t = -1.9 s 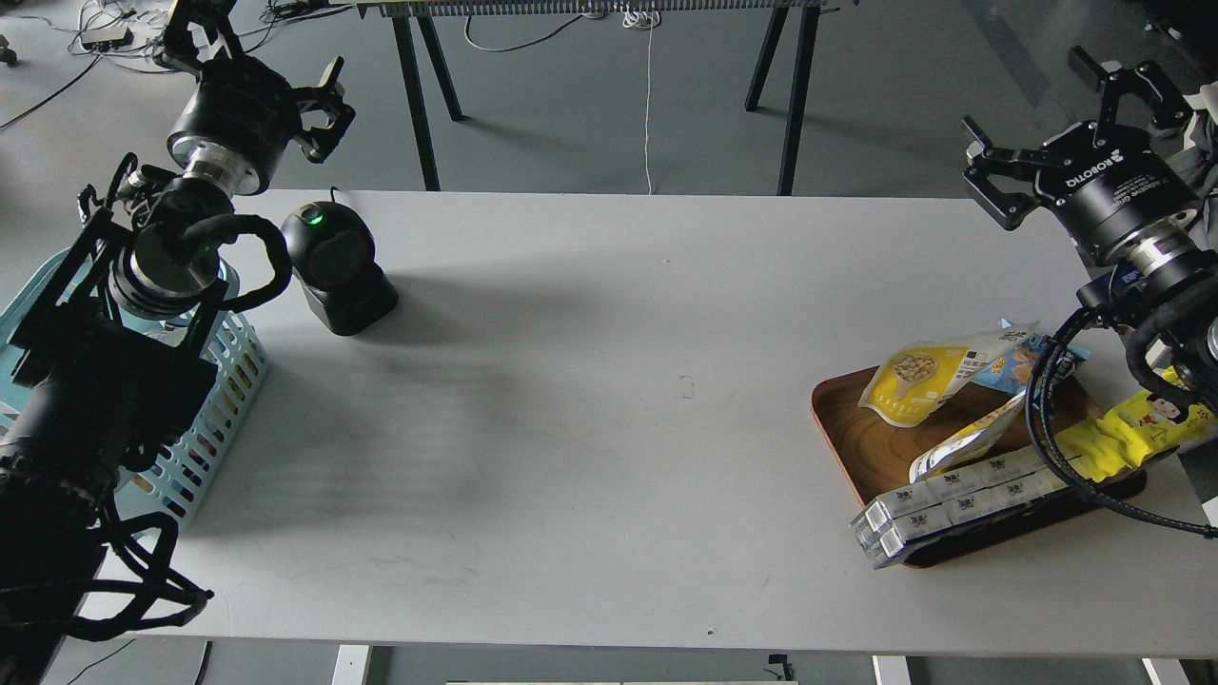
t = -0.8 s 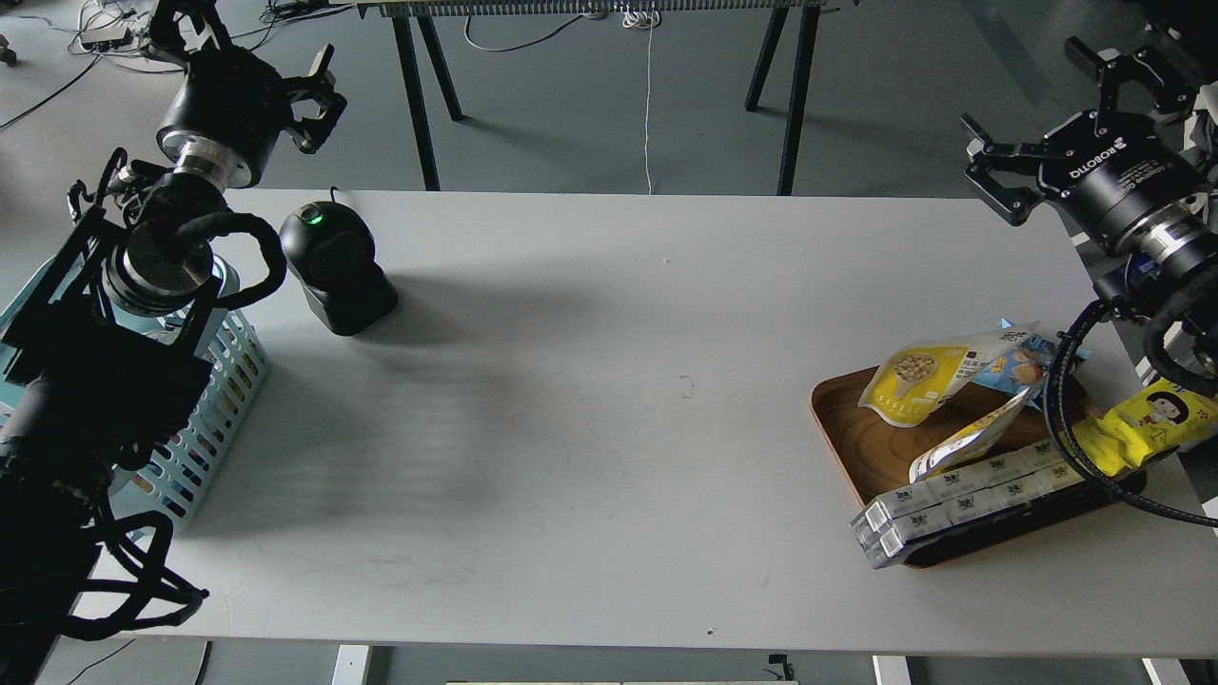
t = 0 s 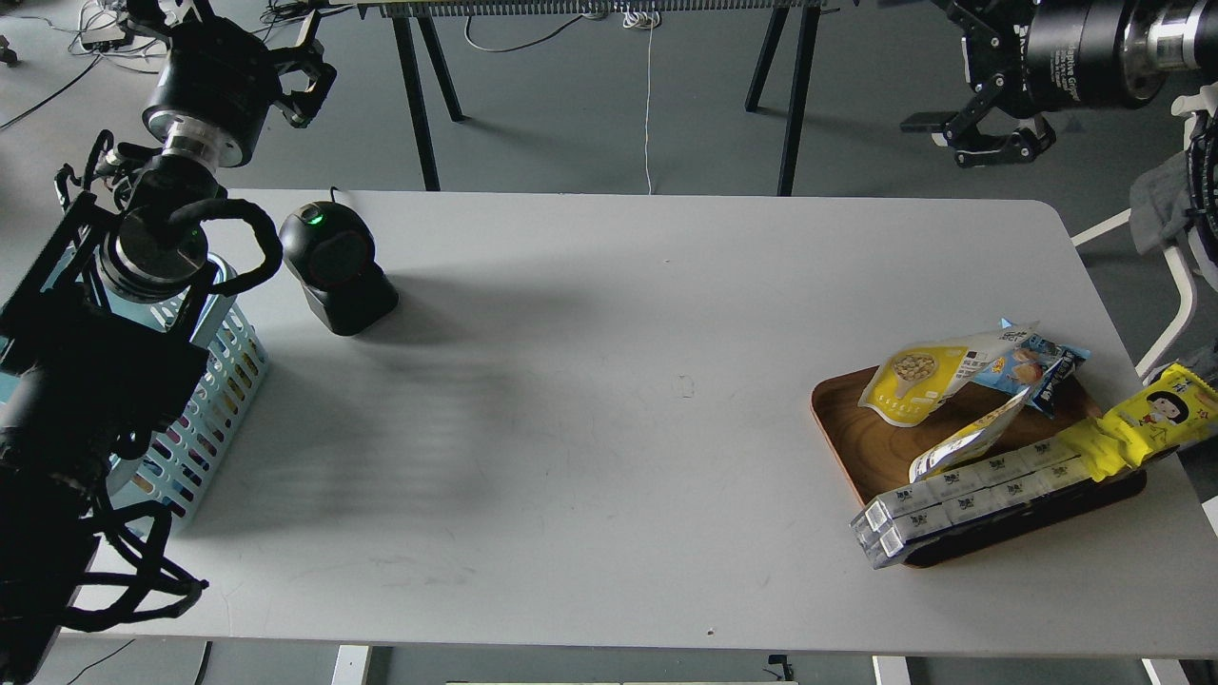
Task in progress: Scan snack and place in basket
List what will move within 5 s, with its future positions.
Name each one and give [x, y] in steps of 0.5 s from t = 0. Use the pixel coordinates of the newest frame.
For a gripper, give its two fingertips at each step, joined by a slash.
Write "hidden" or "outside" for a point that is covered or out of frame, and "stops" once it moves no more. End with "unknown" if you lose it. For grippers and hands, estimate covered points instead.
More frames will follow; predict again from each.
yellow and white snack pouch: [933, 373] [933, 373] [933, 373] [933, 373] [933, 373] [933, 373] [928, 375] [916, 364] [908, 336] [780, 274] [668, 288]
robot's left gripper: outside/[332, 33] outside/[323, 32] outside/[322, 37] outside/[325, 41] outside/[332, 45] outside/[334, 47] outside/[336, 49] outside/[336, 50] outside/[333, 50] outside/[325, 64] [210, 5]/[306, 71]
robot's right gripper: [886, 8]/[903, 123] [902, 183]/[972, 261] [983, 198]/[1058, 275] [1002, 250]/[1024, 347] [1015, 278]/[1025, 371] [995, 285]/[998, 362] [957, 350]/[958, 360] [942, 344]/[942, 344] [936, 309]/[936, 310] [833, 237]/[833, 238] [598, 294]/[598, 295]

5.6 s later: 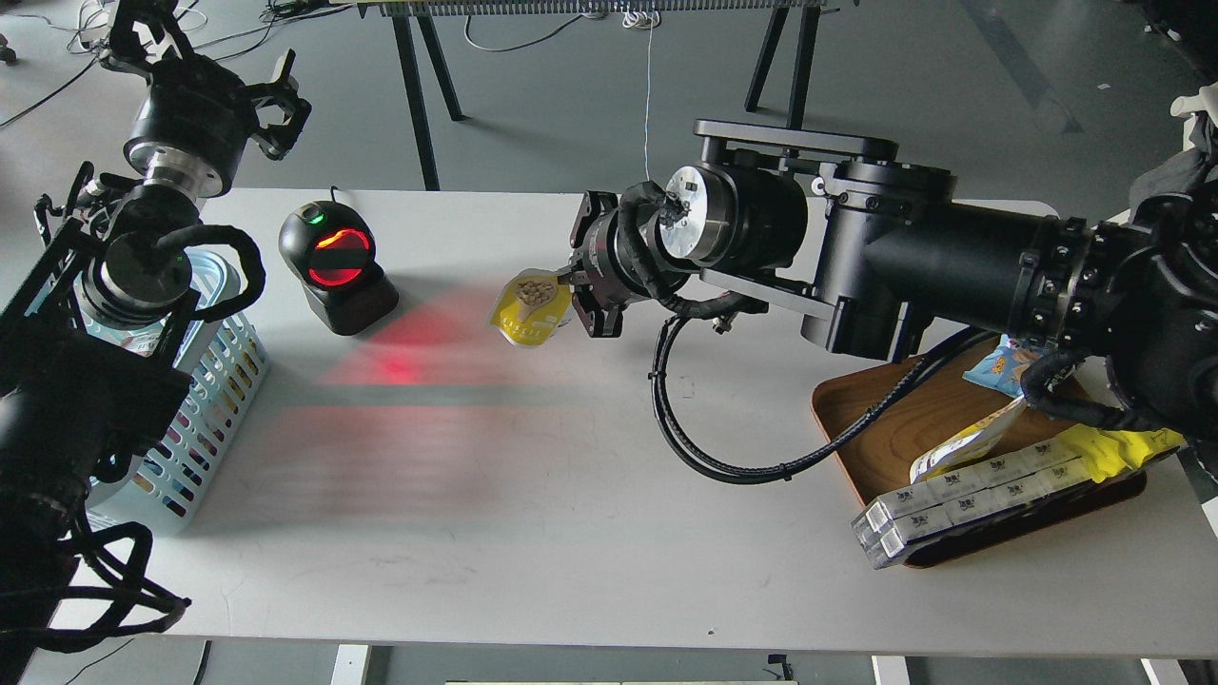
yellow and white snack pouch: [539, 306] [546, 295] [549, 314] [554, 335] [561, 322] stops
robot's left gripper: [209, 4]/[305, 70] [211, 4]/[307, 70] [216, 7]/[310, 73] [217, 8]/[312, 73] [209, 6]/[304, 73] [171, 5]/[259, 82] outside/[181, 47] outside/[94, 69] [294, 29]/[222, 33] [470, 141]/[394, 52] [553, 278]/[506, 191]
robot's right gripper: [568, 281]/[568, 281] [584, 267]/[584, 267] [579, 299]/[579, 299] [579, 279]/[579, 338] [568, 220]/[571, 310] [534, 109]/[532, 216] outside/[849, 72] [1023, 44]/[933, 115] [1055, 55]/[963, 126] [1080, 84]/[990, 150] [1085, 99]/[996, 163]

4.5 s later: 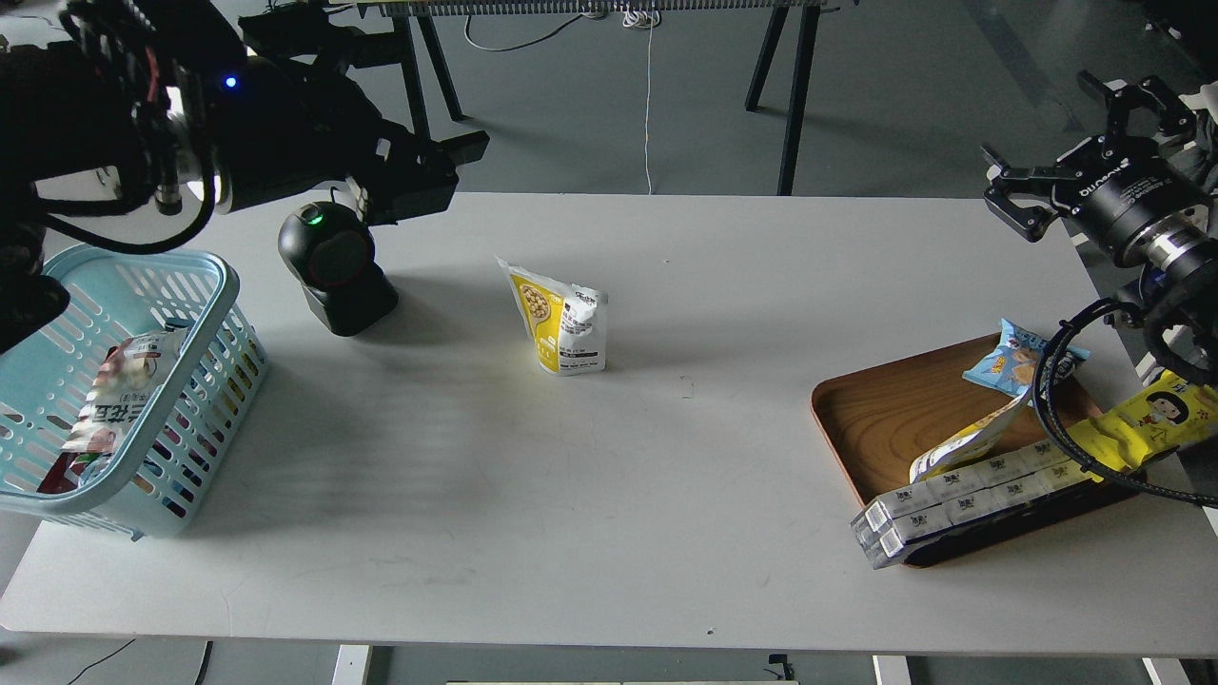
yellow and white snack pouch: [561, 322] [561, 322] [561, 322] [562, 321] [568, 318] [564, 308] [558, 297] [551, 293] [560, 300] [499, 294] [458, 305]
robot's left gripper: [469, 137]/[392, 50] [549, 275]/[502, 188] [617, 313]/[575, 237] [593, 281]/[546, 216] [570, 274]/[524, 217] [555, 289]/[531, 259] [531, 281]/[527, 276] [510, 287]/[510, 287] [515, 273]/[515, 273] [443, 263]/[443, 263] [388, 275]/[388, 275]
robot's right gripper: [1080, 83]/[989, 149] [1085, 99]/[996, 163] [1082, 102]/[993, 166] [1078, 113]/[991, 176] [1076, 117]/[989, 179] [1073, 128]/[988, 189] [1074, 129]/[989, 190] [1070, 131]/[985, 192] [1068, 132]/[984, 193] stops

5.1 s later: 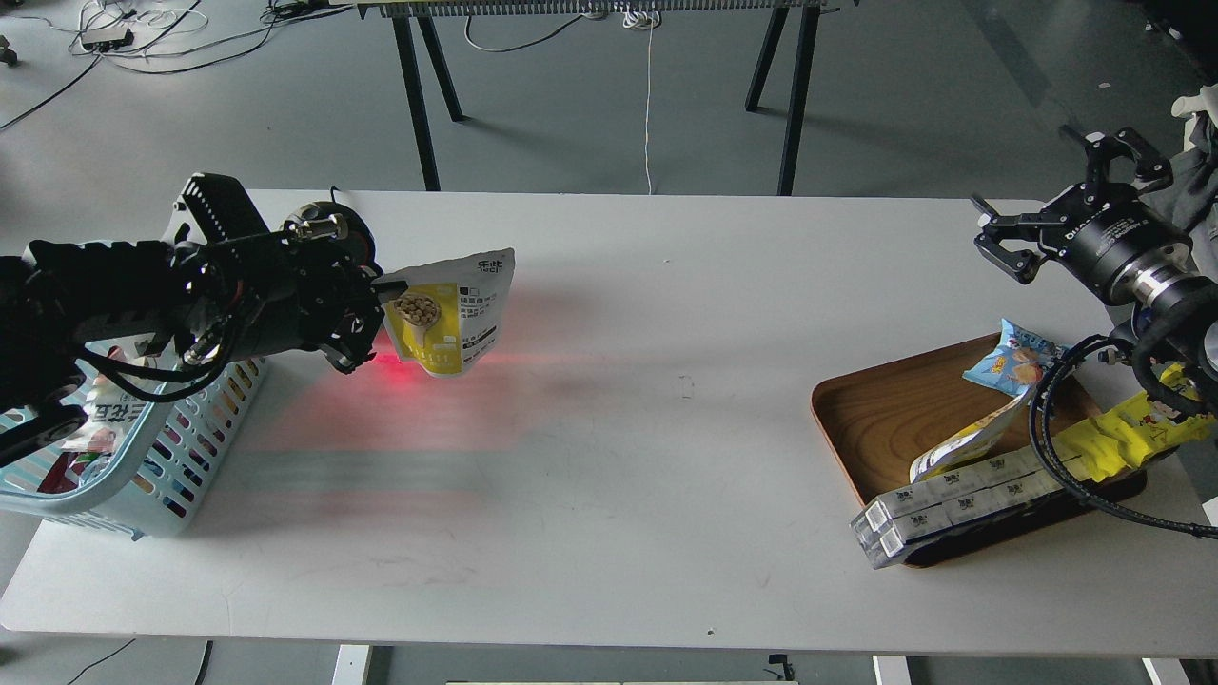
yellow and white snack pouch: [449, 308] [417, 313] [306, 255] [133, 187] [104, 265] [86, 304] [56, 323] [45, 353] [48, 386] [53, 417] [46, 422]
robot's left gripper: [389, 277]/[389, 277] [373, 277]/[373, 277] [235, 194]/[235, 194] outside outside outside outside outside outside outside outside
robot's right gripper: [1061, 135]/[979, 198] [1059, 136]/[978, 200] [1058, 139]/[978, 202] [1050, 134]/[971, 199] [1043, 137]/[965, 202] [1031, 146]/[956, 212] [1010, 155]/[939, 220] stops

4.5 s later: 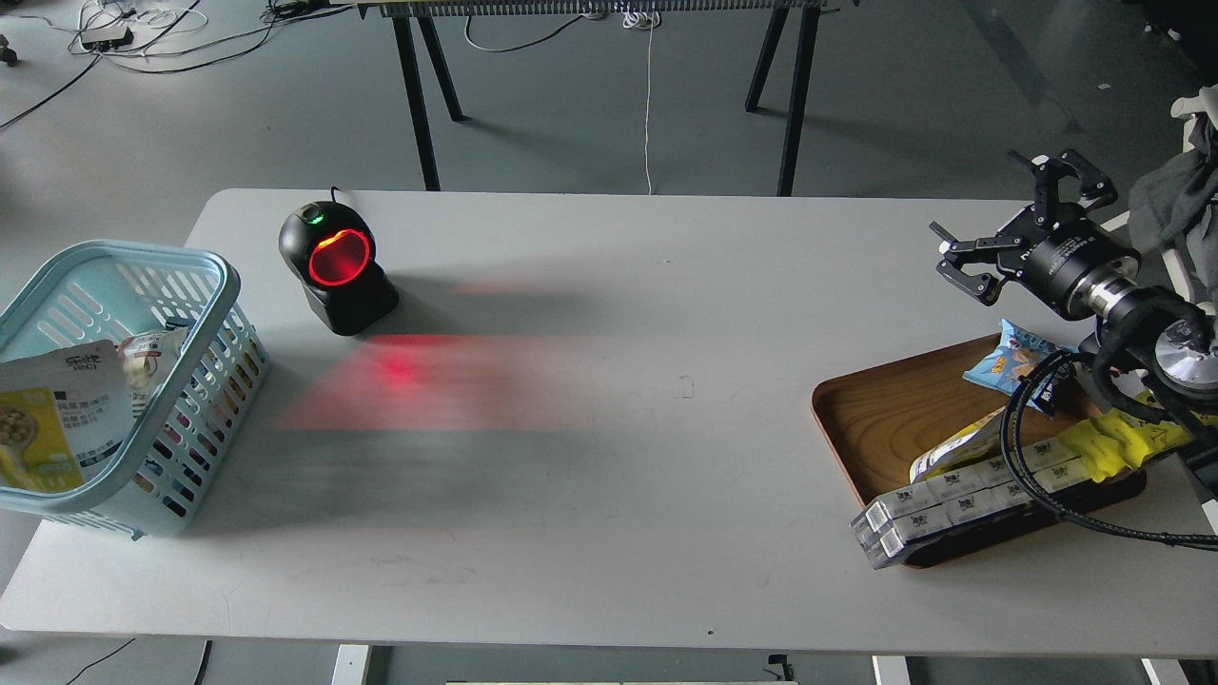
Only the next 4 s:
robot's left gripper: outside outside outside outside outside outside/[348, 58] [224, 55]/[299, 122] [246, 60]/[315, 131] [269, 60]/[340, 127]
robot's right gripper: [1009, 161]/[938, 226] [1008, 158]/[937, 224] [1008, 124]/[935, 192] [963, 75]/[888, 149] [967, 66]/[892, 142] [1052, 41]/[970, 126] [1035, 69]/[960, 153] [1015, 77]/[948, 164] [1043, 53]/[972, 143]

